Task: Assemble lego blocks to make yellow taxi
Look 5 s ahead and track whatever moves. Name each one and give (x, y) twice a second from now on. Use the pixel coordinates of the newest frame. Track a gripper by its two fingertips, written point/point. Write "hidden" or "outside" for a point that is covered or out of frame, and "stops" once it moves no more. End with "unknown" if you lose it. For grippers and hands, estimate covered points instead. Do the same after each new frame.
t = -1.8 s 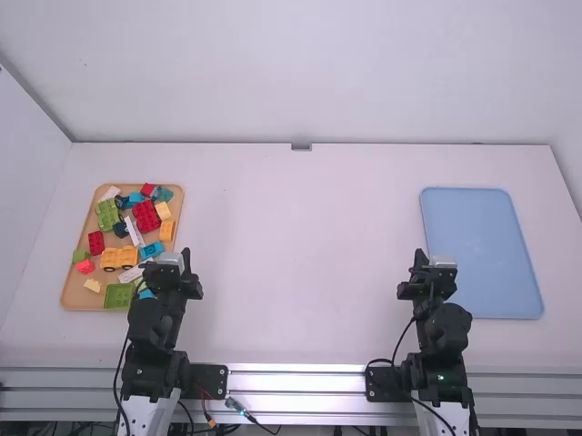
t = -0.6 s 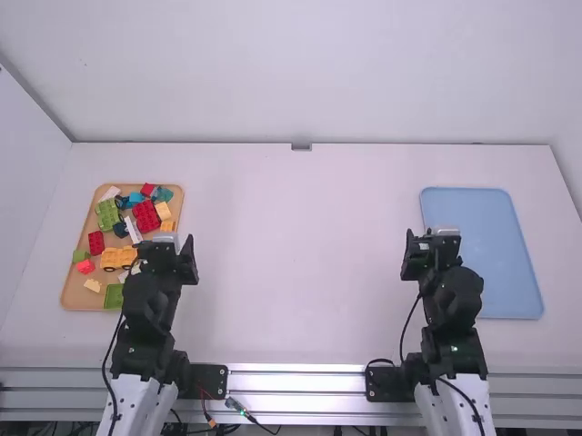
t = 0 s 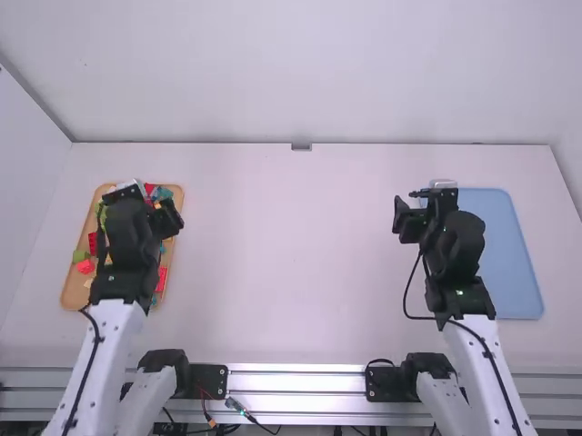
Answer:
yellow wheeled car base: (119, 258) (119, 258) (119, 258) (119, 258) (119, 258) (119, 258) (119, 258) (121, 259) (122, 259) (115, 253) (172, 251)
robot's left gripper: (140, 213)/(169, 202) (100, 207)/(128, 179) (98, 249)/(108, 214) (111, 259)/(121, 225) (111, 259)/(123, 225) (116, 270)/(124, 237) (122, 273)/(130, 243) (123, 271)/(129, 243) (127, 268)/(131, 252) (126, 270)/(130, 254) (138, 222)/(151, 209)
robot's right gripper: (397, 199)/(430, 197) (378, 180)/(417, 175) (375, 176)/(416, 171) (375, 177)/(416, 172) (371, 178)/(412, 172) stops

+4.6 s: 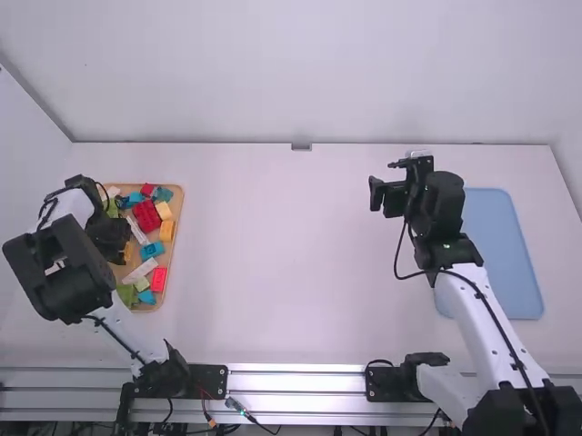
yellow wheeled car base: (114, 252) (186, 251) (259, 251) (293, 270) stops
robot's left gripper: (122, 264)/(127, 248) (154, 211)/(171, 201) (262, 230)/(268, 246) (283, 258)/(282, 277) (285, 268)/(283, 285) (280, 255)/(278, 289) (205, 183)/(234, 206) (105, 242)/(138, 218) (87, 302)/(109, 267) (91, 305)/(111, 276) (95, 294)/(103, 283)
robot's right gripper: (371, 179)/(411, 173) (371, 179)/(411, 174) (371, 179)/(412, 174) (383, 175)/(423, 176) (383, 175)/(423, 176) (384, 175)/(424, 176) (384, 174)/(424, 175) (381, 173)/(420, 173) stops

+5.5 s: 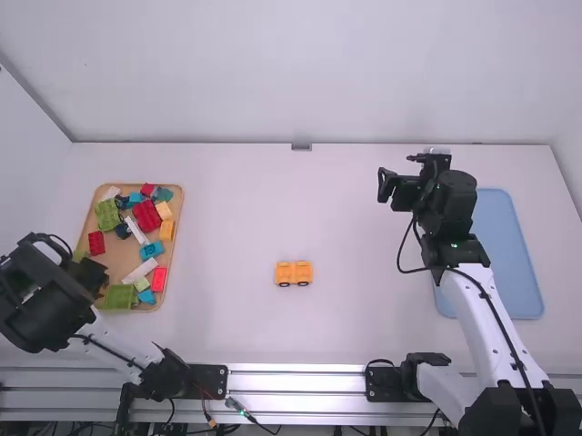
pale yellow brick: hidden hidden hidden hidden (236, 197) (260, 198) (284, 199) (290, 201) stops
robot's left gripper: (100, 295)/(106, 286) (101, 292)/(105, 287) (102, 293)/(105, 287) (111, 246)/(116, 241) (203, 199)/(209, 200) (264, 203)/(269, 207) (277, 200)/(283, 204) (286, 206)/(291, 209) (290, 204)/(296, 207) stops
robot's right gripper: (381, 170)/(420, 171) (381, 170)/(420, 171) (381, 170)/(420, 171) (378, 170)/(416, 172) (351, 170)/(378, 172) (302, 190)/(320, 187) (285, 195)/(302, 187) (285, 196)/(302, 187) (288, 196)/(299, 190) (286, 196)/(294, 191) (287, 195)/(292, 192)

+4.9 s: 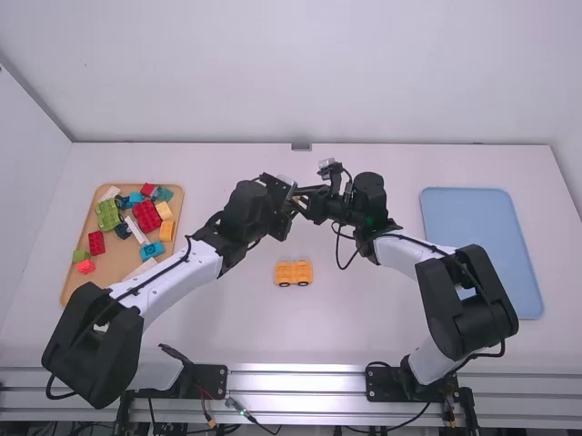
pale yellow brick: (294, 201) (294, 201) (329, 211) hidden hidden hidden hidden (338, 274) stops
robot's left gripper: (290, 204)/(296, 207) (276, 198)/(308, 216) (257, 200)/(285, 224) (234, 203)/(248, 235) (235, 203)/(246, 238) (235, 203)/(246, 238) (232, 203)/(244, 238) (236, 214)/(243, 251) (259, 228)/(261, 268) (282, 246)/(286, 283) (285, 250)/(288, 284)
robot's right gripper: (287, 195)/(292, 192) (292, 193)/(297, 191) (327, 204)/(335, 201) (336, 243)/(339, 233) (331, 268)/(332, 259) (332, 279)/(333, 270) (328, 284)/(335, 253) (319, 266)/(326, 234) (334, 257)/(340, 221) (329, 277)/(332, 242) (339, 286)/(341, 250)

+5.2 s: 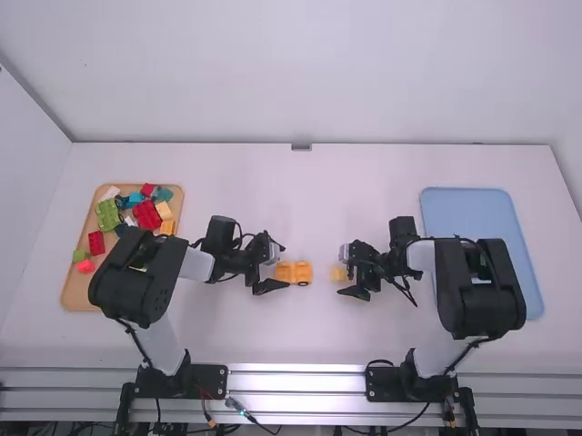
pale yellow brick: (338, 274) (338, 274) (338, 274) (338, 272) (335, 272) (327, 269) (319, 265) (311, 267) (304, 269) (300, 270) (299, 271)
robot's left gripper: (285, 250)/(288, 284) (285, 250)/(288, 284) (285, 250)/(288, 283) (285, 250)/(289, 284) (291, 253)/(294, 287) (292, 259)/(295, 287) (292, 265)/(293, 287) stops
robot's right gripper: (338, 291)/(339, 257) (337, 284)/(336, 262) (337, 279)/(336, 260) (337, 277)/(337, 267) (336, 279)/(335, 271) (326, 274)/(324, 266) (321, 270)/(319, 261) (310, 266)/(309, 257) (308, 274)/(307, 265) (302, 278)/(302, 269) (302, 276)/(302, 267)

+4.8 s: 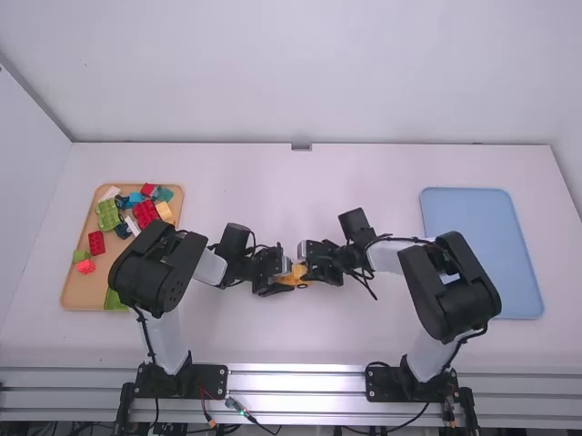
robot's right gripper: (302, 276)/(302, 267) (302, 277)/(302, 268) (302, 276)/(302, 267) (302, 277)/(302, 268) (302, 278)/(302, 269) (303, 278)/(302, 269) (303, 282)/(302, 265) (306, 281)/(305, 258) (301, 271)/(301, 271) (298, 276)/(298, 276) (297, 283)/(297, 283)

